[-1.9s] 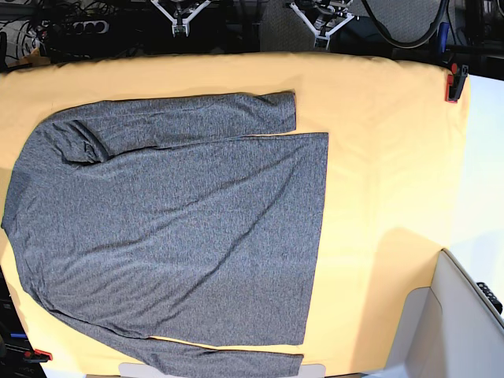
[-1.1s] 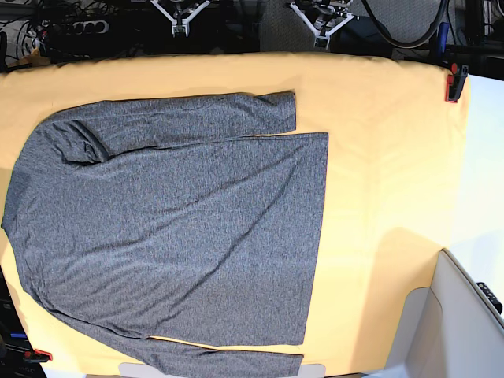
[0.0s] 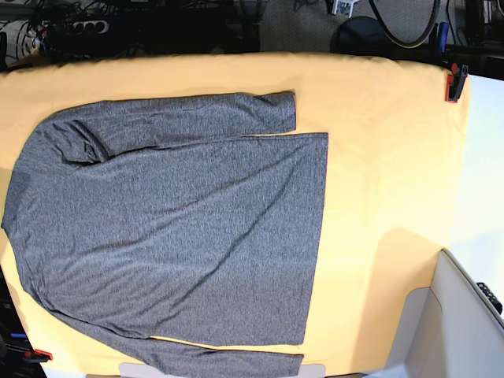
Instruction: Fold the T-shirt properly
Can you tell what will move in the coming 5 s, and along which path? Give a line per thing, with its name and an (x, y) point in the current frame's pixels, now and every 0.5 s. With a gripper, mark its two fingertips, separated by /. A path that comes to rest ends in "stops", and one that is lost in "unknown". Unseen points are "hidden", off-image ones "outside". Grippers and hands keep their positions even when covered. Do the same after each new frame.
robot's left gripper: outside (326, 11)/(326, 11) (316, 43)/(314, 43) (301, 70)/(288, 67) (279, 100)/(266, 100) (298, 93)/(285, 98) (325, 94)/(313, 101) (282, 100)/(270, 106) (272, 101)/(271, 101) (273, 106)/(273, 106) (273, 107)/(273, 107)
robot's right gripper: outside (115, 25)/(115, 25) (82, 63)/(82, 63) (10, 80)/(0, 74) (4, 81)/outside (8, 91)/(1, 81) (10, 97)/(4, 86) (19, 106)/(12, 95) (25, 125)/(20, 114) (44, 148)/(40, 137) (51, 142)/(51, 141)

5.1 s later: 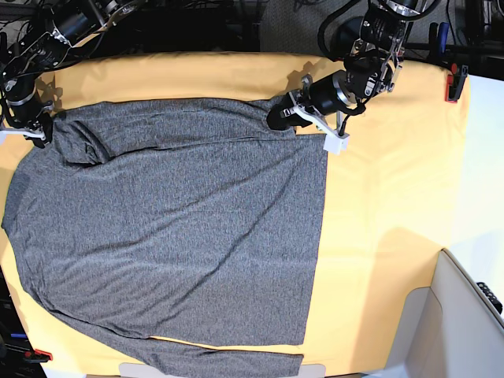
grey long-sleeved T-shirt: (168, 226) (169, 227) (171, 244) stops
robot's left gripper: (273, 107)/(273, 107) (262, 125)/(262, 125) (273, 185)/(273, 186) (297, 207)/(296, 207) (299, 187)/(298, 187) (303, 173)/(290, 179) (303, 172)/(290, 178) (303, 172)/(290, 178) (317, 164)/(304, 170) (331, 149)/(319, 156) (317, 139)/(305, 146)
robot's right gripper: (52, 141)/(52, 141) (59, 154)/(58, 154) (57, 202)/(57, 202) (61, 198)/(60, 198) (52, 188)/(52, 188) (66, 207)/(51, 185) (36, 193)/(23, 170) (33, 204)/(32, 181) (38, 207)/(37, 185) (45, 188)/(45, 187) (43, 180)/(43, 180)

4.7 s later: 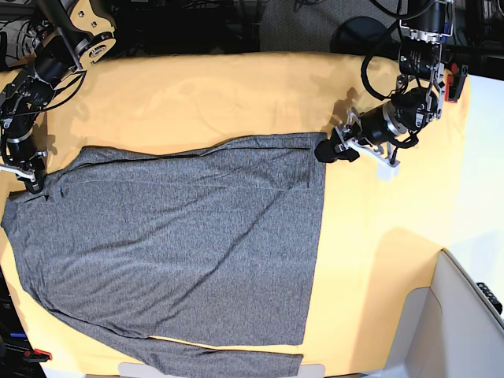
grey long-sleeved T-shirt: (172, 248) (174, 244) (176, 240) (180, 229) (187, 206) (188, 203) (189, 204) (189, 204) (188, 206) (184, 227) (185, 236)
robot's left gripper: (329, 142)/(317, 149) (306, 141)/(296, 146) (309, 144)/(308, 144) (334, 118)/(334, 118) (346, 85)/(346, 85) (342, 80)/(342, 80) (342, 80)/(342, 80) (342, 85)/(341, 85) (339, 96)/(339, 96) (340, 176)/(339, 176) (353, 168)/(353, 168)
robot's right gripper: (44, 182)/(44, 182) (43, 178)/(43, 177) (42, 173)/(42, 173) (29, 133)/(29, 133) (16, 98)/(16, 98) (23, 101)/(23, 101) (63, 130)/(61, 122) (64, 130)/(62, 123) (60, 139)/(60, 139) (67, 181)/(67, 181) (64, 189)/(64, 189)

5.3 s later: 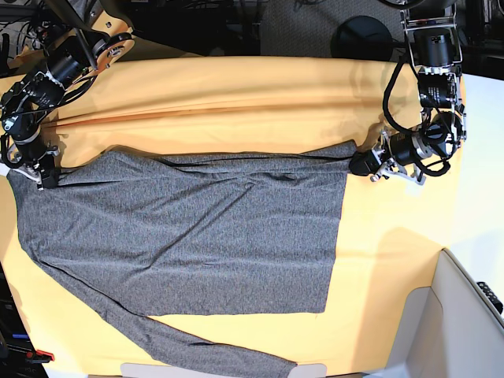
robot's right gripper: (64, 195)/(64, 194) (70, 204)/(70, 204) (89, 209)/(89, 208) (98, 213)/(98, 212) (114, 210)/(114, 209) (93, 206)/(93, 205) (60, 202)/(60, 201) (73, 200)/(73, 199) (82, 197)/(82, 196) (83, 194)/(83, 194) (80, 199)/(84, 181)

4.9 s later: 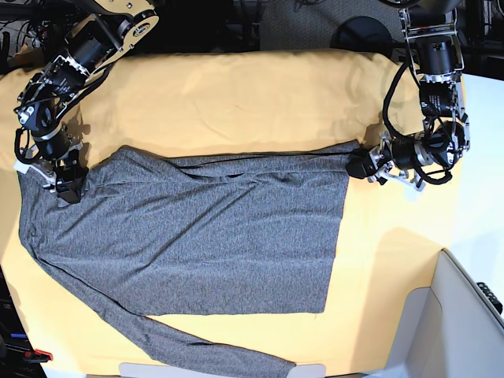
robot's left gripper: (357, 161)/(350, 167) (355, 166)/(347, 171) (354, 173)/(345, 176) (353, 167)/(344, 171) (353, 167)/(344, 170) (352, 161)/(344, 164) (352, 159)/(344, 163) (351, 154)/(342, 157) (350, 149)/(341, 153) stops
robot's right gripper: (81, 200)/(85, 182) (79, 186)/(83, 169) (105, 177)/(104, 160) (139, 201)/(137, 184) (159, 219)/(156, 203) (153, 244)/(150, 227) (76, 187)/(83, 171) (36, 178)/(48, 164) (33, 182)/(40, 174) (36, 156)/(47, 143) (35, 171)/(46, 158)

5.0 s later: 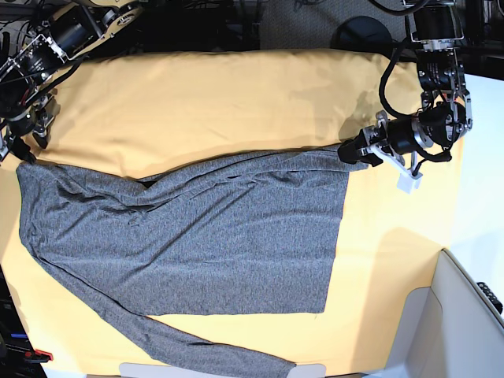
grey long-sleeved T-shirt: (187, 243) (187, 243) (187, 243) (187, 242) (187, 241) (187, 240) (187, 239) (188, 227) (190, 201) (191, 184) (191, 180)
robot's left gripper: (350, 149)/(341, 152) (350, 148)/(341, 151) (350, 148)/(341, 152) (362, 149)/(354, 157) (376, 150)/(367, 157) (338, 156)/(329, 163) (336, 153)/(335, 154) (362, 135)/(361, 135) (371, 98)/(370, 99) (370, 84)/(369, 85) (370, 80)/(369, 81)
robot's right gripper: (35, 171)/(46, 158) (39, 196)/(48, 182) (43, 188)/(49, 179) (48, 175)/(49, 174) (48, 175)/(49, 174) (49, 172)/(49, 171) (50, 167)/(50, 166) (42, 148)/(42, 147) (29, 118)/(29, 117) (29, 103)/(29, 103) (29, 102)/(30, 101)

